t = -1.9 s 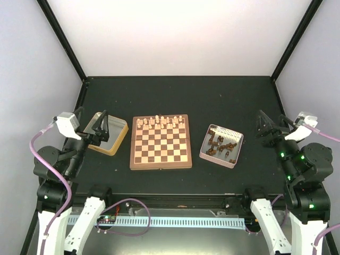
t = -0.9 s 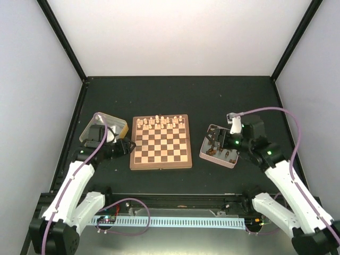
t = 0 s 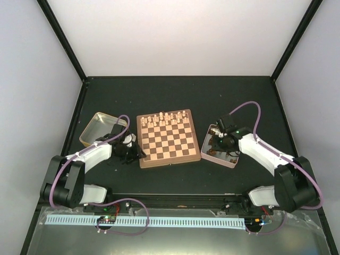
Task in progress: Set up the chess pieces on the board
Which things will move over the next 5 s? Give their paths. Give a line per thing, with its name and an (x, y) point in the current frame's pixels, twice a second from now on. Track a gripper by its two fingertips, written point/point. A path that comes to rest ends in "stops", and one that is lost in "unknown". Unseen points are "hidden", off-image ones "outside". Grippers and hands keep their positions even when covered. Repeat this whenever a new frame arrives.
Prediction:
dark chess pawn: hidden hidden hidden (185, 144) (179, 145) (176, 145) hidden hidden hidden hidden (147, 150)
robot's left gripper: (140, 160)/(146, 157) (138, 157)/(146, 153) (131, 146)/(140, 143) (151, 151)/(161, 151) (170, 150)/(177, 149) (173, 149)/(175, 148) (163, 150)/(164, 150) (146, 157)/(147, 157) (145, 153)/(147, 153) (144, 153)/(150, 154) (144, 151)/(150, 152)
robot's right gripper: (213, 146)/(220, 146) (214, 145)/(215, 145) (201, 138)/(202, 138) (189, 139)/(190, 139) (182, 143)/(183, 143) (179, 142)/(180, 142) (189, 141)/(191, 141) (195, 142)/(197, 142) (195, 143)/(197, 143) (194, 144)/(195, 144) (192, 145)/(194, 145)

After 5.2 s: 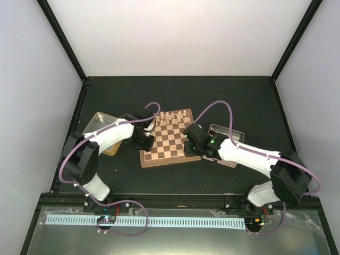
robot's left gripper: (143, 149)/(150, 150) (125, 136)/(138, 136) (116, 133)/(131, 131) (122, 133)/(141, 134) (124, 135)/(142, 135) (123, 135)/(140, 134) (123, 135)/(140, 134) (123, 135)/(140, 134) (123, 136)/(140, 134) (126, 135)/(143, 134) (131, 134)/(147, 134)
robot's right gripper: (188, 148)/(189, 148) (170, 150)/(172, 149) (163, 153)/(165, 152) (164, 146)/(173, 145) (161, 150)/(171, 149) (158, 155)/(164, 153) (158, 156)/(163, 154) (157, 155)/(161, 153) (157, 153)/(165, 151) (200, 136)/(208, 137) (221, 140)/(227, 141)

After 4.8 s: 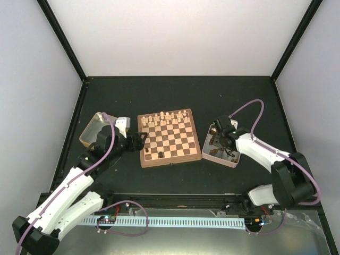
robot's left gripper: (130, 134)/(146, 134) (131, 134)/(147, 134) (131, 134)/(147, 134) (131, 134)/(147, 134) (130, 134)/(145, 133) (123, 136)/(138, 133) (104, 139)/(119, 132) (103, 140)/(118, 132) (103, 140)/(118, 132) (106, 138)/(122, 132) (113, 134)/(129, 129)
robot's right gripper: (220, 140)/(226, 141) (222, 136)/(225, 137) (222, 136)/(225, 137) (222, 130)/(224, 130) (189, 136)/(191, 136) (164, 145)/(166, 144) (147, 152)/(149, 151) (146, 155)/(148, 154) (145, 155)/(149, 152) (163, 136)/(170, 135) (220, 142)/(227, 143)

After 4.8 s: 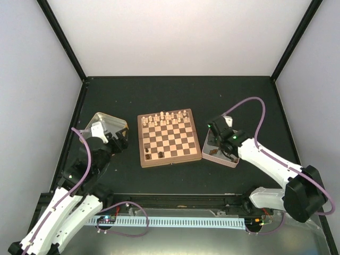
robot's left gripper: (111, 134)/(127, 129) (114, 133)/(130, 129) (114, 133)/(130, 129) (115, 133)/(131, 130) (116, 134)/(132, 130) (116, 134)/(132, 130) (118, 134)/(134, 131) (122, 133)/(138, 131) stops
robot's right gripper: (213, 136)/(219, 137) (221, 145)/(226, 146) (223, 145)/(225, 145) (207, 134)/(209, 134) (192, 147)/(194, 147) (190, 146)/(195, 145) (217, 134)/(223, 136) (219, 133)/(225, 134) (221, 133)/(222, 134) (216, 127)/(217, 127) (191, 135)/(193, 135)

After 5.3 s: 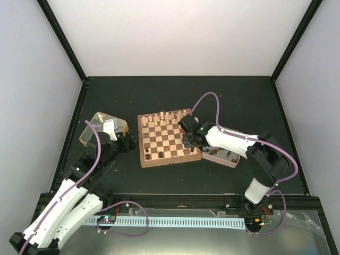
robot's left gripper: (122, 133)/(138, 131) (122, 133)/(138, 131) (122, 133)/(138, 131) (122, 133)/(138, 131) (122, 134)/(138, 131) (123, 134)/(138, 132) (128, 133)/(144, 132) stops
robot's right gripper: (191, 141)/(192, 140) (192, 143)/(193, 143) (188, 142)/(192, 141) (187, 140)/(191, 139) (189, 141)/(191, 140) (189, 136)/(194, 136) (219, 139)/(225, 141) (215, 140)/(220, 141) (218, 135)/(224, 137) (215, 135)/(220, 138) (217, 134)/(218, 135)

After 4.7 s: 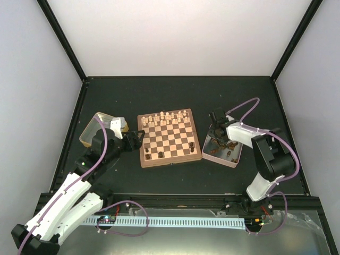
brown chess piece: hidden hidden (204, 130) (194, 134) (188, 137) (188, 137) (188, 139) (188, 144) (187, 150) (186, 156) (185, 157)
robot's left gripper: (129, 133)/(144, 132) (135, 133)/(149, 133) (163, 135)/(173, 138) (182, 138)/(190, 144) (186, 138)/(190, 141) (187, 138)/(191, 142) (188, 139)/(190, 141) (188, 146)/(189, 149) (186, 158)/(185, 162) stops
robot's right gripper: (215, 133)/(219, 136) (219, 133)/(221, 133) (205, 125)/(206, 126) (188, 135)/(189, 136) (187, 136)/(188, 137) (187, 134)/(188, 135) (187, 132)/(189, 136) (187, 133)/(191, 135) (189, 142)/(192, 141) (189, 151)/(190, 150) (188, 152)/(189, 151)

